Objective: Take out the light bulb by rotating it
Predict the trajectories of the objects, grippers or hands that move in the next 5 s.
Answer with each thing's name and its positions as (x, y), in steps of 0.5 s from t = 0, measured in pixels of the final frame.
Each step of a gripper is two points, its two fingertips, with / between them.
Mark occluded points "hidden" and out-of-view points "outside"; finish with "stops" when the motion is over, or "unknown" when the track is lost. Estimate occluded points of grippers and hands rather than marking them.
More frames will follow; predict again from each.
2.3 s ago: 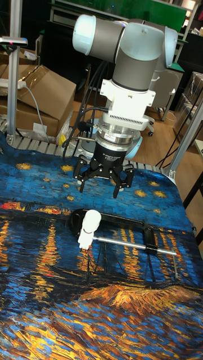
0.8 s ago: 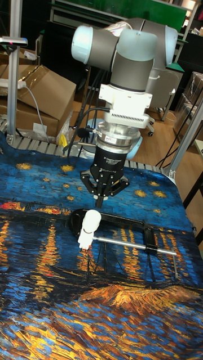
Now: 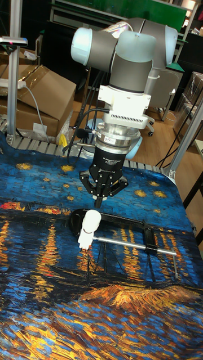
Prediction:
black two-finger gripper: (96, 208)/(99, 208) (96, 208)/(99, 208) (98, 207)/(101, 207) (95, 200)/(98, 200) (92, 194)/(95, 194) (88, 193)/(93, 193) (82, 190)/(100, 190) (83, 189)/(100, 190) (85, 191)/(102, 192) (87, 194)/(104, 195) (86, 194)/(103, 196)

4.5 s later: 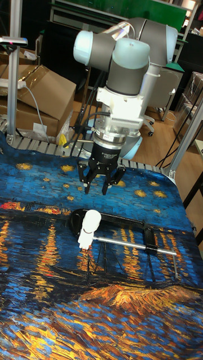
white light bulb: (92, 221) (92, 221) (92, 221) (91, 219) (90, 213) (92, 213) stops
white bulb socket: (86, 239) (86, 239) (86, 239) (86, 237) (85, 231) (87, 231) stops
black C-clamp with silver screw: (121, 232) (121, 232) (121, 232) (121, 231) (120, 227) (122, 226) stops
black two-finger gripper: (87, 194)/(104, 195) (86, 194)/(103, 196) (86, 195)/(102, 196) (86, 197)/(103, 198) (88, 200)/(106, 201) (90, 204)/(108, 204) (90, 205)/(108, 205) (89, 205)/(106, 205) (88, 207)/(106, 206) (87, 209)/(105, 209) (87, 212)/(104, 211)

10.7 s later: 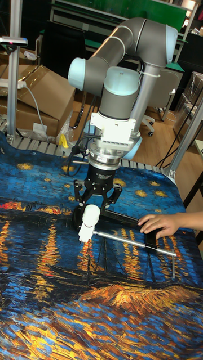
black two-finger gripper: (82, 213)/(102, 215) (83, 213)/(104, 210) (83, 213)/(105, 207) (82, 214)/(103, 207) (81, 215)/(101, 208) (82, 215)/(102, 209) (82, 216)/(101, 212) (82, 216)/(101, 215) (82, 217)/(100, 217) (83, 217)/(100, 217) (84, 218)/(101, 217)

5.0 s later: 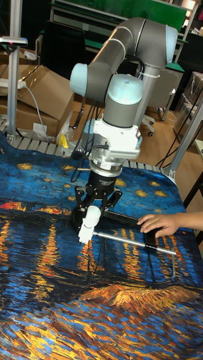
white light bulb: (92, 217) (92, 217) (91, 217) (91, 220) stops
white bulb socket: (86, 234) (86, 235) (85, 235) (86, 237) stops
black two-finger gripper: (84, 218)/(101, 217) (85, 219)/(100, 214) (87, 220)/(99, 211) (83, 222)/(93, 211) (80, 224)/(89, 211) (75, 224)/(86, 211) (75, 220)/(91, 210) (75, 216)/(95, 209) (77, 216)/(98, 211) (79, 218)/(99, 215) (81, 220)/(101, 220)

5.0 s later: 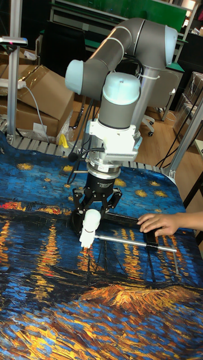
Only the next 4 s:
white bulb socket: (87, 238) (87, 238) (87, 238) (87, 238) (88, 237) (87, 237) (86, 237) (87, 240) (88, 243)
black two-finger gripper: (81, 220)/(101, 220) (82, 221)/(101, 220) (82, 221)/(101, 221) (83, 221)/(101, 221) (85, 221)/(102, 220) (86, 220)/(102, 216) (87, 220)/(100, 213) (88, 223)/(98, 213) (89, 226)/(96, 214)

